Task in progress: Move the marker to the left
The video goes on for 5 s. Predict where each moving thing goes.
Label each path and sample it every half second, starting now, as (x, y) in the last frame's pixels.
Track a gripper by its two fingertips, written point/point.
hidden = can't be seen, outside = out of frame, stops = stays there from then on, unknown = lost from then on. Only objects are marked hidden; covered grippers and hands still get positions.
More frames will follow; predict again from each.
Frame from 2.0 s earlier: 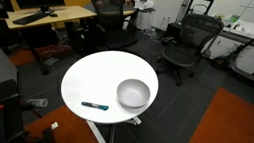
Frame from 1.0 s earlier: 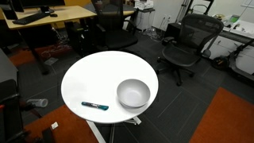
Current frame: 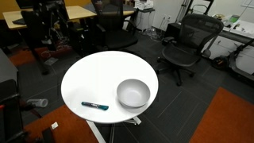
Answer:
gripper: (55, 49)/(67, 36) (58, 68)/(71, 53) (70, 84)/(82, 67) (77, 96)/(88, 80) (81, 102)/(92, 85) (84, 104)/(94, 89) (86, 108)/(95, 92) (87, 110)/(96, 95) (89, 112)/(97, 97) (91, 114)/(98, 100) (95, 109)/(97, 104)

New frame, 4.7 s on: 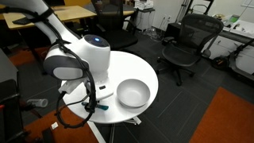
teal marker: (95, 106) (95, 98) (95, 90) (97, 80) (98, 68) (100, 61) (102, 59) (105, 59) (106, 62) stops
gripper: (93, 112)/(97, 103) (96, 108)/(97, 105) (96, 98)/(98, 95) (98, 83)/(98, 80) (101, 70)/(101, 67) (100, 61)/(100, 60) (103, 61)/(103, 60) (106, 60)/(106, 59) (107, 61)/(107, 56) (106, 61)/(105, 54) (103, 53)/(102, 46)

